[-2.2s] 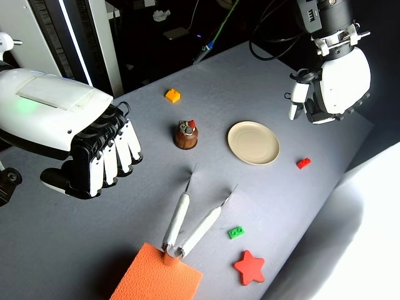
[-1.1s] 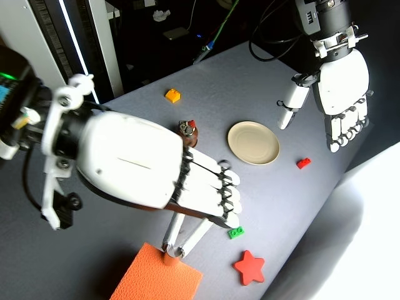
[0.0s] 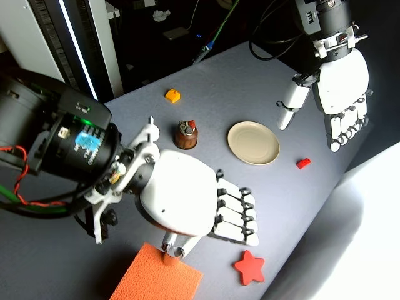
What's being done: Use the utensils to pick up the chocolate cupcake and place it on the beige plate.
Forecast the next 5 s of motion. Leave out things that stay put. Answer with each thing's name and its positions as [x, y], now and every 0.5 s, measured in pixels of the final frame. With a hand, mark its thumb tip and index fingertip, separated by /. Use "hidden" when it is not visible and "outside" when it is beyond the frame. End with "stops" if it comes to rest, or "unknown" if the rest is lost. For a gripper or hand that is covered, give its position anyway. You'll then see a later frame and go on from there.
left robot hand: [191, 191]/[253, 201] [187, 196]/[250, 209] [184, 199]/[246, 214] [180, 200]/[241, 216] [177, 201]/[235, 217] [177, 201]/[234, 218] [177, 202]/[235, 218] [178, 202]/[235, 218] [179, 202]/[234, 218] [181, 202]/[229, 219] [181, 202]/[225, 219]

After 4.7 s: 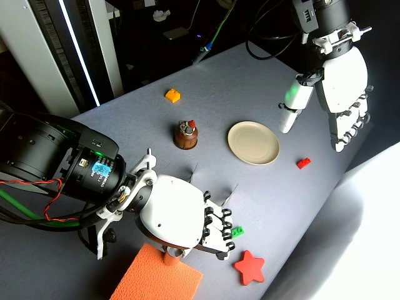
white-handled metal tongs: [193, 219] [193, 219] [193, 219] [194, 219] [194, 219] [194, 219] [192, 218] [188, 214] [190, 205] [194, 193] [192, 163]
orange textured block: [156, 279] [156, 279] [156, 279] [156, 279] [155, 279] [155, 279] [153, 278] [148, 277] stops
left robot hand: [181, 202]/[227, 219] [181, 202]/[223, 219] [182, 202]/[222, 219] [183, 202]/[221, 219] [184, 202]/[220, 219] [184, 202]/[218, 219] [185, 202]/[215, 219] [184, 200]/[210, 217] [183, 191]/[213, 207] [185, 177]/[218, 194] [182, 145]/[216, 161]

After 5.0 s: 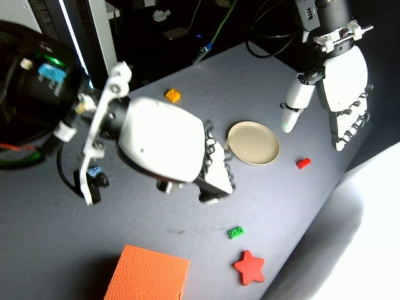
white-handled metal tongs: [192, 163] [183, 129] [179, 137] [177, 145] [177, 148] [177, 148] [177, 148] [176, 148] [173, 148] [173, 145] [192, 154]
chocolate cupcake: hidden [186, 135] hidden [186, 135] [186, 135] [186, 135] [186, 135] [186, 135] [185, 135] [188, 129] [201, 134]
left robot hand: [182, 145]/[216, 161] [173, 117]/[209, 129] [168, 126]/[201, 137] [166, 134]/[198, 146] [166, 137]/[197, 149] [167, 138]/[197, 149] [167, 138]/[196, 149] [167, 138]/[195, 150] [166, 138]/[191, 151] [167, 136]/[190, 149] [186, 145]/[210, 158]

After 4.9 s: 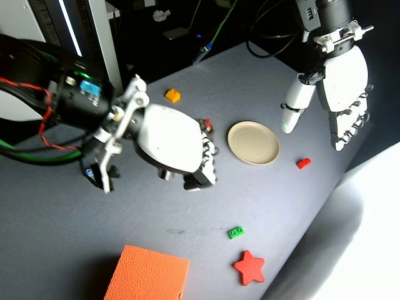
white-handled metal tongs: [183, 154] [228, 154] [255, 154] [254, 155] [254, 155] [254, 156] [254, 157] [254, 158] [253, 159] [253, 160] [255, 161]
left robot hand: [177, 145]/[201, 159] [220, 146]/[246, 156] [246, 147]/[273, 154] [246, 148]/[272, 154] [246, 149]/[271, 155] [245, 150]/[272, 156] [245, 151]/[273, 156] [244, 152]/[273, 157] [244, 153]/[274, 158] [243, 153]/[275, 159] [243, 154]/[278, 158]

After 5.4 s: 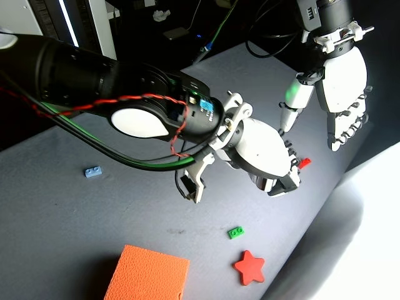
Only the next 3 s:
white-handled metal tongs: [260, 161] [232, 155] [195, 157] [175, 163] [169, 169] [164, 181] [164, 183]
left robot hand: [246, 154]/[283, 157] [218, 145]/[259, 151] [183, 144]/[220, 156] [162, 152]/[193, 163] [156, 157]/[185, 169] [144, 161]/[189, 175] [138, 134]/[201, 165]

